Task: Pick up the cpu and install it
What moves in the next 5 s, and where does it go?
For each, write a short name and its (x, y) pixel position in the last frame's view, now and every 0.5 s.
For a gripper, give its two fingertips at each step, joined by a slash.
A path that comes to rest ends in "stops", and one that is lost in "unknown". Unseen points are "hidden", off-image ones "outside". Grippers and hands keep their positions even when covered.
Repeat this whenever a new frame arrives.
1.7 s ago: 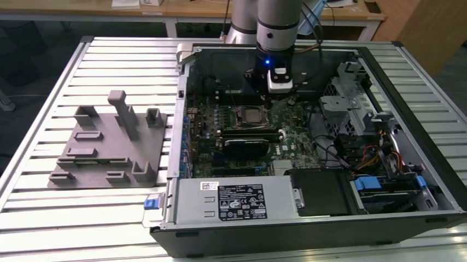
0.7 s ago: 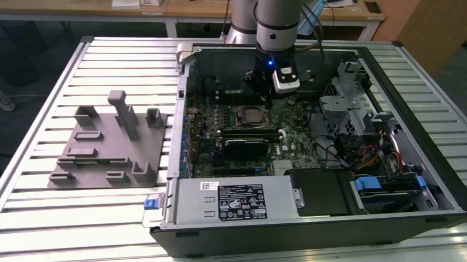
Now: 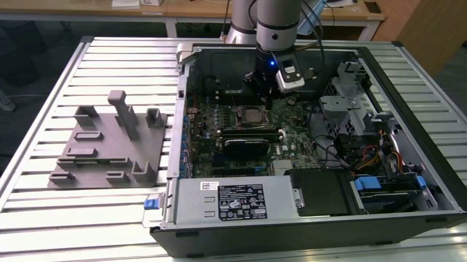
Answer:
metal CPU socket load plate: (265, 108) (265, 108) (264, 108) (263, 108) (261, 109) (260, 109) (257, 110) (256, 111) stops
gripper: (267, 111)/(267, 111) (267, 112)/(267, 112) (266, 112)/(266, 112) (263, 112)/(262, 112) (261, 113)/(261, 113) (259, 114)/(258, 114) (254, 115)/(254, 115) (253, 115)/(253, 115) (251, 116)/(251, 116) stops

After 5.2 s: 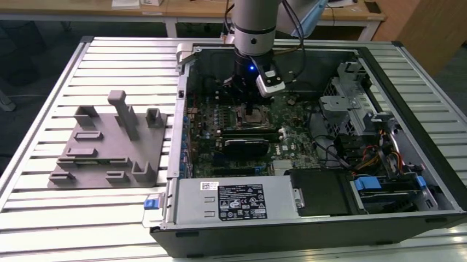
gripper: (248, 116)/(248, 116) (245, 117)/(245, 117) (243, 118)/(243, 117) (242, 118)/(242, 118) (241, 119)/(240, 119) stops

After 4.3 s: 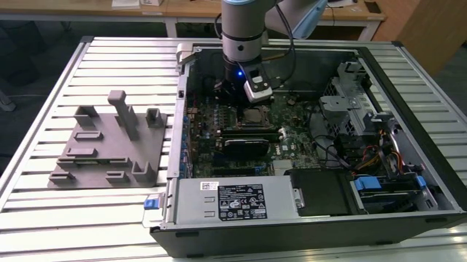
gripper: (239, 120)/(239, 120) (238, 120)/(238, 120) (237, 120)/(237, 120) (237, 119)/(237, 119) (238, 117)/(237, 117) (238, 114)/(238, 114) (238, 113)/(238, 113) (240, 113)/(240, 113) (247, 113)/(247, 113) (252, 113)/(252, 113) (252, 112)/(252, 112)

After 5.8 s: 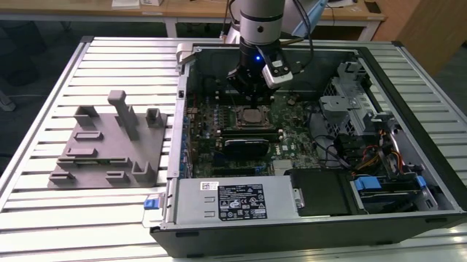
gripper: (252, 111)/(252, 111) (252, 110)/(252, 110) (252, 110)/(252, 110) (251, 111)/(251, 111) (246, 111)/(246, 111) (239, 111)/(238, 111) (233, 111)/(233, 111) (229, 110)/(229, 110) (227, 108)/(227, 108) (227, 106)/(227, 106) (225, 104)/(225, 104)

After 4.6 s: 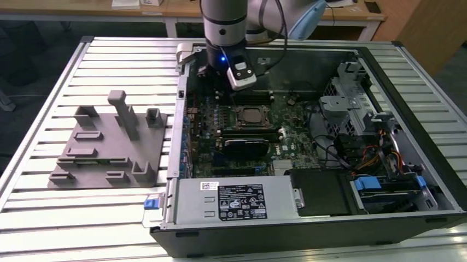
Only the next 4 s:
thin metal socket lever: (232, 97) (232, 97) (232, 97) (232, 97) (232, 97) (232, 97) (233, 97) (235, 96) (244, 100)
gripper: (227, 105)/(226, 105) (225, 104)/(225, 104) (224, 102)/(224, 102) (224, 99)/(224, 99) (224, 97)/(224, 97) (224, 95)/(224, 95) (224, 95)/(224, 95) (229, 95)/(229, 95) (235, 95)/(234, 95)

